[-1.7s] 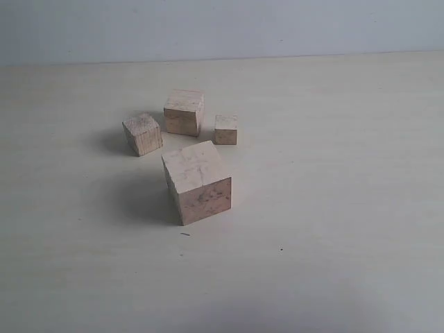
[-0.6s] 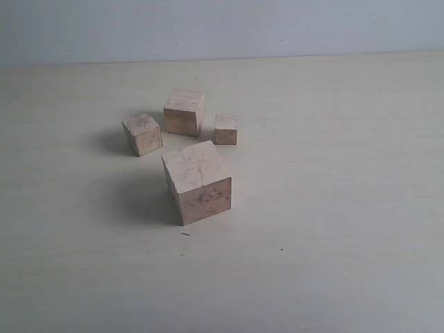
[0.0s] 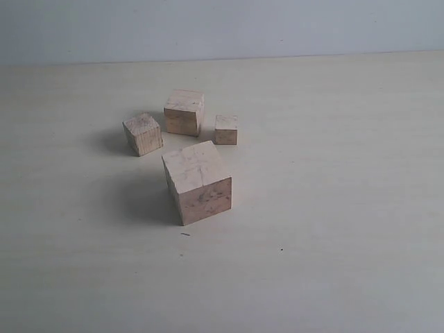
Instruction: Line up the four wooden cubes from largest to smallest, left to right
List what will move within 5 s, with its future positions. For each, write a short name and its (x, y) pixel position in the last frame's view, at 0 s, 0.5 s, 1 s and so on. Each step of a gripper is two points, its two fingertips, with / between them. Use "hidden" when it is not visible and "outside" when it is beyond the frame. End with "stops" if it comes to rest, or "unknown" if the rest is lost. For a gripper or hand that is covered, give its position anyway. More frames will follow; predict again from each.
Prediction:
largest wooden cube: (197, 182) (197, 182) (197, 182) (197, 182) (197, 182) (197, 182) (197, 182) (197, 182) (201, 174) (194, 164) (169, 157)
robot's right gripper: outside outside (297, 136)/(297, 136) (252, 112)/(264, 113) (150, 134)/(201, 122) (141, 166)/(189, 142) (166, 167)/(227, 143) (161, 169)/(221, 149) (161, 187)/(216, 168) (171, 151)/(202, 108) (167, 175)/(159, 131)

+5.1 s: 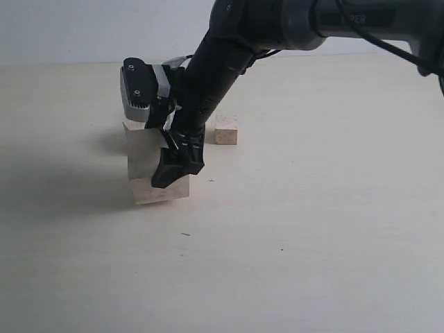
robot's right gripper: (157, 183)/(149, 140) (152, 188)/(152, 147) (151, 188)/(153, 147) (149, 184)/(155, 135) (127, 89)/(159, 42) (186, 82)/(218, 40) (196, 92)/(219, 56) (200, 90)/(217, 56) (191, 98)/(210, 67) (188, 109)/(206, 77) (179, 112)/(196, 81)

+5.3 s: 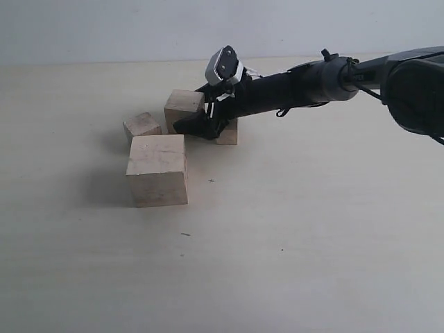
second-largest wooden cube: (185, 112) (200, 94) (216, 109) (219, 138) (217, 170) (209, 175) (208, 173) stops
robot's right gripper: (177, 125)/(191, 99) (190, 98)/(199, 75) (214, 97)/(212, 69) (218, 152)/(218, 121) (217, 185)/(212, 154) (210, 188)/(210, 160) (209, 188)/(209, 159) (209, 162)/(215, 129) (239, 159)/(252, 128) (228, 158)/(244, 130) (228, 155)/(243, 127)

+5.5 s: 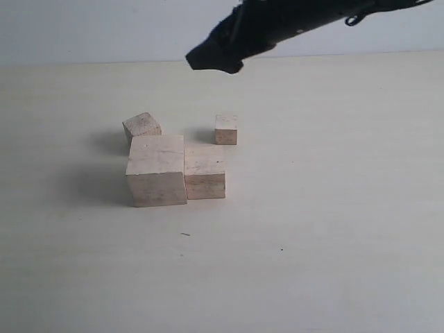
second-smallest wooden cube: (142, 134) (142, 134) (142, 134) (142, 134) (142, 134) (142, 134) (157, 97) (200, 18) (252, 51) (280, 130) (269, 146)
robot's right gripper: (186, 61)/(214, 35) (87, 53)/(134, 36) (102, 84)/(145, 70) (115, 111)/(154, 96) (115, 124)/(152, 108) (122, 131)/(150, 118) (102, 72)/(132, 60) outside (267, 12)/outside (268, 143)/(272, 116) (250, 170)/(249, 144)

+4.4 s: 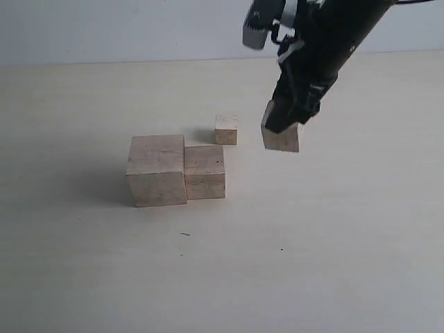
second-smallest wooden cube: (282, 127) (271, 142) (260, 158) (248, 173) (243, 173) (243, 173) (243, 173) (243, 173) (240, 173) (236, 173) (236, 173)
robot's right gripper: (270, 128)/(277, 102) (249, 164)/(252, 139) (243, 179)/(241, 154) (241, 179)/(240, 154) (237, 177)/(238, 150) (248, 174)/(253, 144) (268, 161)/(275, 131) (268, 167)/(280, 139) (259, 168)/(273, 142) (255, 173)/(271, 149) (256, 179)/(271, 154)

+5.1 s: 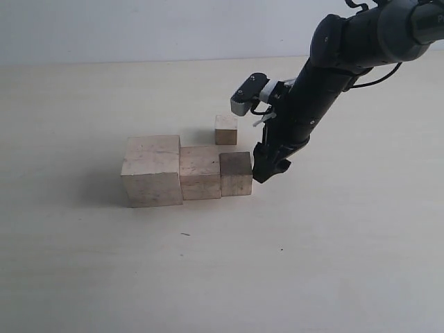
smallest wooden cube: (226, 130) (226, 130) (226, 130) (226, 130) (226, 130) (226, 130) (226, 130) (227, 130) (237, 131) (261, 130) (291, 129)
robot's right gripper: (256, 179)/(271, 154) (255, 180)/(270, 156) (261, 182)/(275, 156) (271, 136)/(293, 111) (232, 91)/(262, 86) (195, 115)/(233, 113) (201, 110)/(238, 110) (206, 120)/(244, 121) (217, 129)/(242, 127) (256, 78)/(281, 68) (284, 137)/(288, 114)

